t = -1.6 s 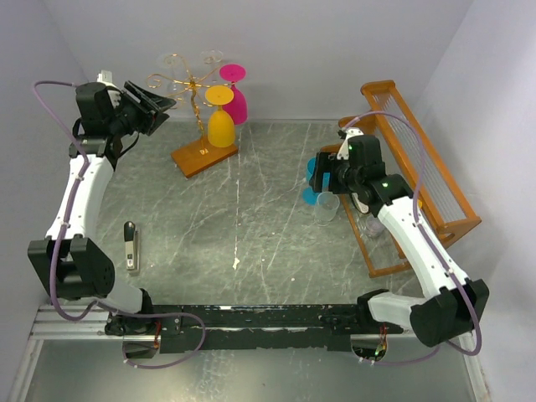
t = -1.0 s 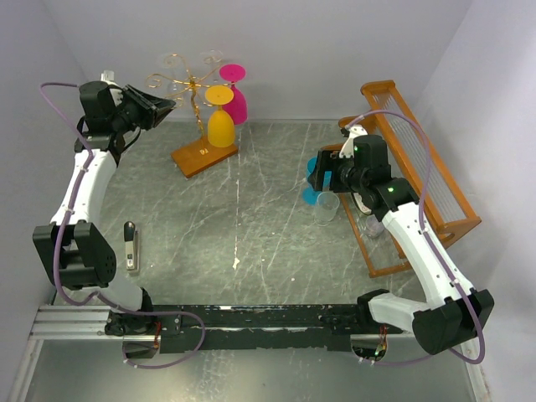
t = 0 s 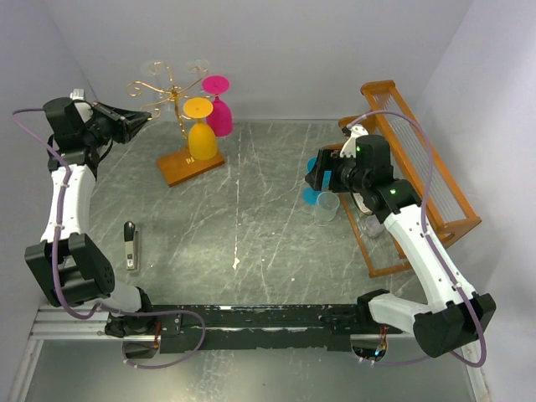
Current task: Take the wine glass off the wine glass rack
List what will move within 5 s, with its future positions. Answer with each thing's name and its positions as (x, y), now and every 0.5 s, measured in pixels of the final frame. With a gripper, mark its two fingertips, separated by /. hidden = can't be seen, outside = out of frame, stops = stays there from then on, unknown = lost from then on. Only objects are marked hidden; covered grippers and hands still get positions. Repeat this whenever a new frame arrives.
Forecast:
gold wine glass rack with wooden base: (178, 128) (174, 131) (170, 133) (166, 136) stops
yellow wine glass: (201, 130) (196, 133) (190, 137) (185, 140) (185, 140) (185, 140) (185, 140) (182, 141) (177, 140) (173, 140) (167, 140)
pink wine glass: (218, 108) (213, 111) (209, 114) (204, 116) stops
clear wine glass: (203, 91) (198, 94) (194, 97) (190, 100) stops
clear wine glass: (160, 93) (155, 95) (150, 97) (146, 100) stops
robot's left gripper: (148, 116)/(148, 115) (130, 127)/(129, 123) (122, 138)/(128, 122) (143, 127)/(152, 118) (153, 98)/(164, 90) (159, 108)/(169, 101) (171, 113)/(180, 107) (172, 116)/(182, 110) (172, 118)/(177, 115) (174, 116)/(175, 116) (172, 115)/(172, 115)

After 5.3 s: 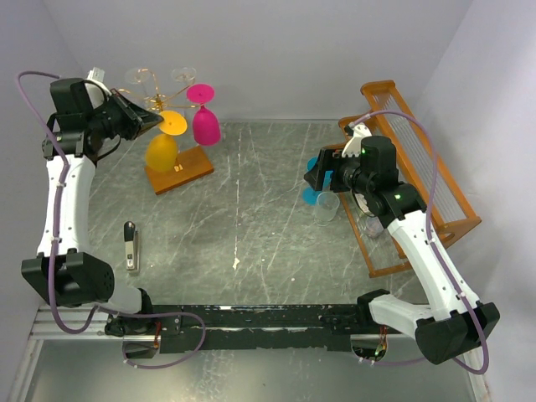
yellow wine glass: (165, 142) (167, 133) (170, 127) (184, 127) (198, 134) (209, 148) (215, 165) (222, 177) (236, 181) (262, 176) (286, 196)
robot's left gripper: (161, 118)/(161, 118) (155, 110)/(155, 110) (158, 105)/(158, 105) (175, 103)/(175, 103) (181, 108)/(181, 108) (191, 133)/(191, 133) (179, 148)/(179, 148) (178, 164)/(178, 164) (184, 165)/(179, 164) (197, 179)/(194, 171) (191, 192)/(200, 179)
robot's right gripper: (306, 176)/(330, 174) (306, 176)/(330, 175) (305, 177)/(329, 175) (303, 177)/(328, 175) (295, 179)/(318, 178) (269, 189)/(282, 189) (249, 193)/(250, 188) (243, 192)/(239, 186) (253, 196)/(252, 195) (267, 182)/(267, 181) (280, 207)/(281, 207)

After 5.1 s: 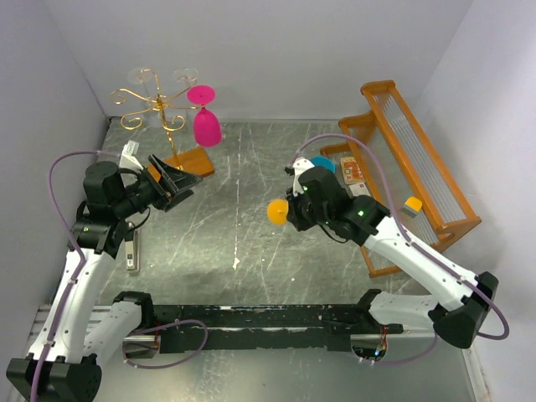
yellow wine glass: (292, 204) (309, 216) (325, 225) (340, 234) stops
pink wine glass: (204, 116) (204, 116) (204, 116) (204, 116) (204, 116) (204, 116) (204, 117) (202, 117) (193, 113) (192, 114) (188, 113)
robot's left gripper: (191, 191)/(200, 178) (187, 193)/(198, 182) (175, 188)/(190, 182) (179, 166)/(195, 156) (173, 105)/(190, 92) (180, 98)/(193, 88) (190, 101)/(200, 93) (193, 98)/(197, 95) (194, 92)/(194, 91) (194, 93)/(194, 93) (183, 90)/(183, 90)
robot's right gripper: (289, 216)/(290, 216) (322, 232)/(323, 232) (326, 233)/(334, 232) (310, 206)/(336, 206) (306, 192)/(333, 189) (323, 185)/(351, 181) (329, 184)/(359, 181) stops

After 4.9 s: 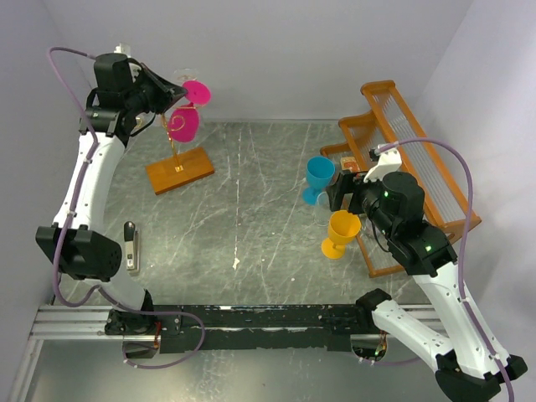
pink wine glass: (188, 113) (185, 109) (194, 102) (218, 112) (239, 131) (244, 162) (249, 177) (264, 175) (272, 181) (288, 192) (296, 197)
robot's left gripper: (185, 91)/(185, 91) (178, 87)/(178, 87) (189, 80)/(189, 80) (208, 86)/(208, 86) (223, 111)/(223, 111) (210, 145)/(210, 145) (199, 159)/(199, 159) (211, 183)/(198, 171) (200, 200)/(206, 185) (194, 197)/(203, 183) (172, 186)/(187, 174)
robot's right gripper: (328, 186)/(358, 183) (328, 186)/(358, 183) (328, 185)/(358, 183) (328, 185)/(357, 182) (296, 184)/(317, 181) (273, 186)/(278, 183) (258, 193)/(257, 191) (272, 185)/(272, 185) (271, 189)/(272, 188) (277, 196)/(279, 196) (284, 196)/(286, 195)

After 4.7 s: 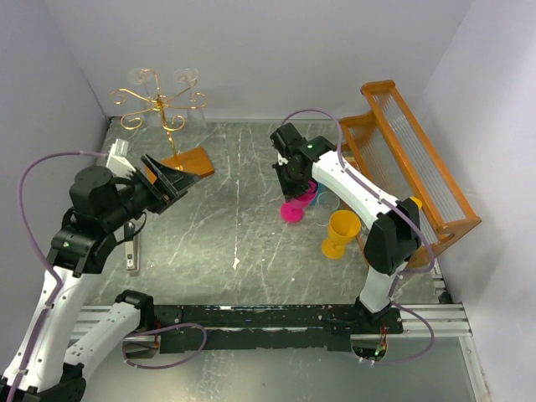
robot's left gripper: (185, 189)/(197, 176) (159, 186)/(177, 174) (161, 186)/(181, 173) (167, 141)/(187, 125) (174, 99)/(192, 77) (176, 81)/(188, 60) (158, 77)/(167, 60) (164, 75)/(174, 60) (184, 78)/(193, 63) (181, 82)/(187, 68) (182, 84)/(186, 73)
robot's right gripper: (287, 200)/(288, 200) (281, 197)/(290, 195) (275, 190)/(300, 182) (288, 186)/(316, 175) (297, 193)/(326, 181) (306, 194)/(336, 184) (317, 194)/(350, 184) (316, 194)/(348, 184) (314, 195)/(346, 185) (316, 197)/(348, 186) (318, 196)/(351, 185)

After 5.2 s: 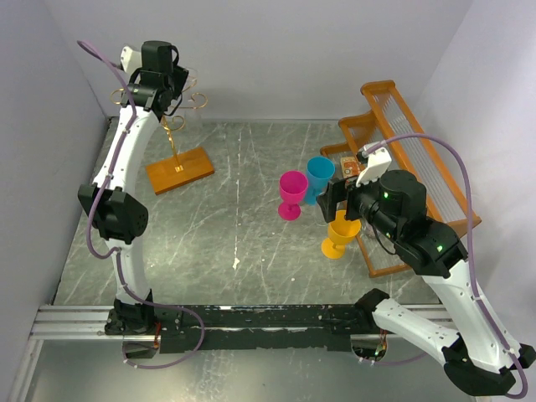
clear wine glass: (192, 100) (192, 100) (192, 100) (192, 100) (192, 100) (190, 100) (186, 99) (192, 96) (183, 91) (175, 85) (188, 81)
robot's left gripper: (180, 83)/(185, 72) (181, 83)/(185, 74) (182, 81)/(183, 78) (182, 81)/(183, 78) (181, 82)/(183, 77) (179, 81)/(181, 77) (178, 76)/(178, 76) (185, 72)/(185, 72) (173, 65)/(173, 65) (162, 61)/(162, 61) (188, 55)/(188, 55)

